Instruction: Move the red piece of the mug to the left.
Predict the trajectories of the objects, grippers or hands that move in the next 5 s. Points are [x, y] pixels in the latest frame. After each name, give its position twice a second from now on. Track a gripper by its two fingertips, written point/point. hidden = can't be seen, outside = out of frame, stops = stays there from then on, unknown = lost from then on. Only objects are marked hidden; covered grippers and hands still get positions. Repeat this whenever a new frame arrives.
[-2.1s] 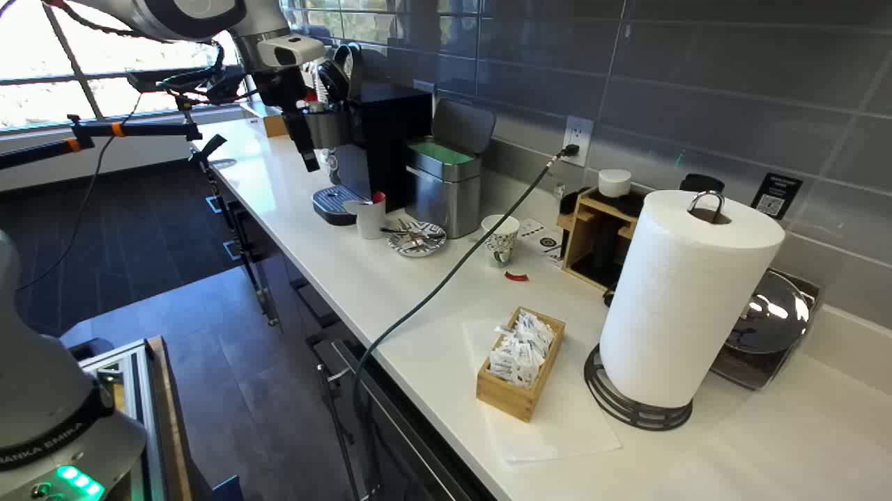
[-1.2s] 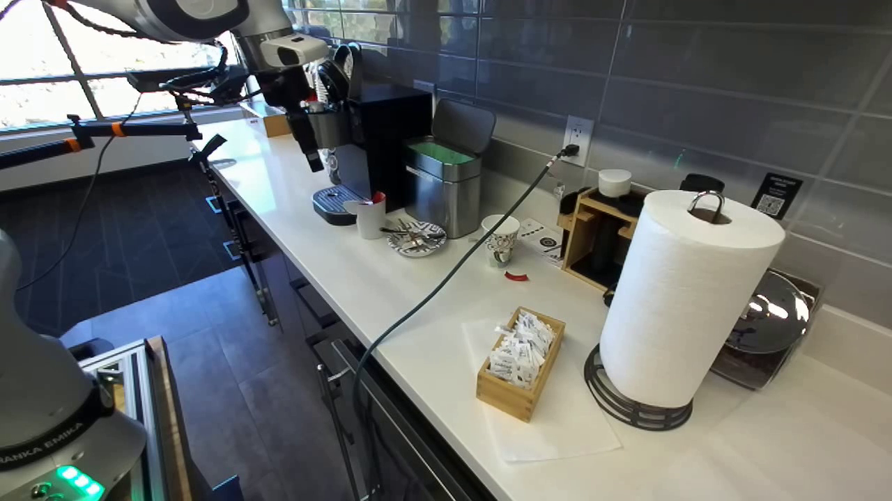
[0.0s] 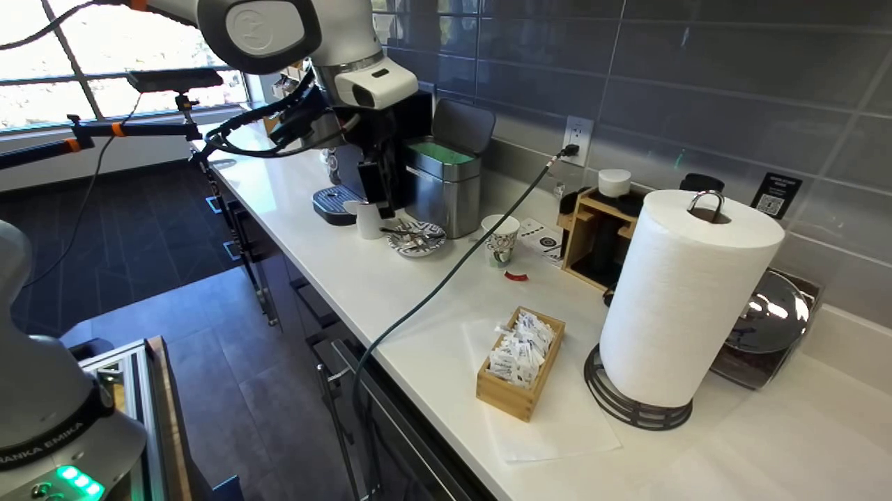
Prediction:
gripper: [390, 217]/[393, 188] [394, 216]/[397, 186] [469, 228]/[465, 197] [488, 232]/[484, 206] [504, 235]/[500, 210] [490, 251]/[501, 227] [494, 257]/[518, 239] [489, 258]/[515, 243] [507, 259]/[532, 240] [505, 276]/[529, 258] [502, 281]/[523, 267]

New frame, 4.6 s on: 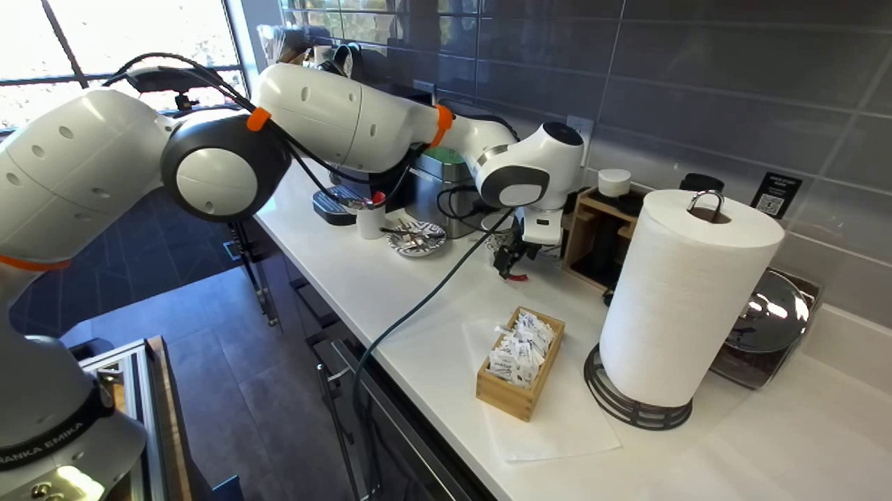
red mug shard: [516, 277] [518, 277] [520, 277] [520, 274] [516, 258] [512, 241] [488, 205] [456, 176] [443, 167] [424, 162] [396, 158]
gripper: [504, 278]/[529, 260] [502, 282]/[521, 268] [505, 280]/[513, 275] [515, 277]/[518, 275] [524, 269]/[527, 268] [506, 250]/[509, 248] [485, 212]/[488, 210] [437, 174]/[439, 170] [440, 177]/[442, 173] [402, 160]/[403, 157] [370, 150]/[370, 147]

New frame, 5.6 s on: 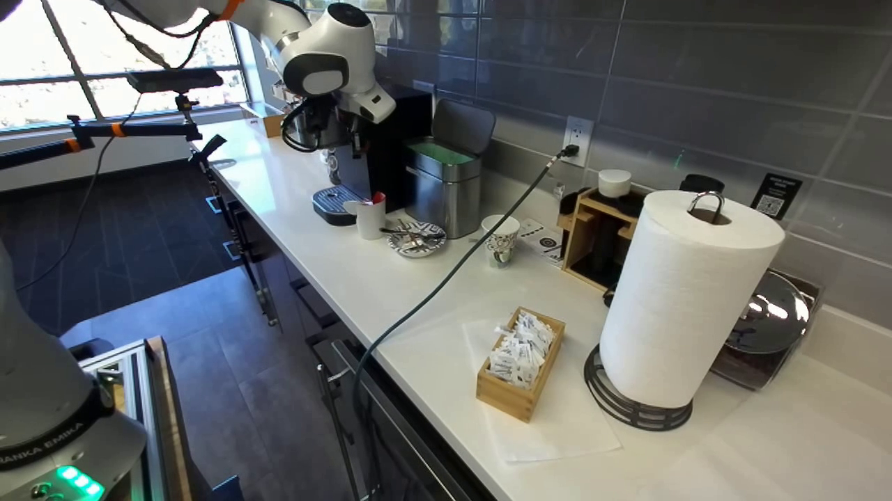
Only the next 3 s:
red mug shard: [362, 153] [362, 169] [362, 183] [365, 191] [366, 197] [367, 200] [349, 227]
gripper: [356, 158]/[356, 156] [357, 182]/[357, 180] [355, 190]/[355, 187] [358, 194]/[358, 191] [360, 200]/[360, 198] [361, 200]/[361, 197] [362, 203]/[363, 189]

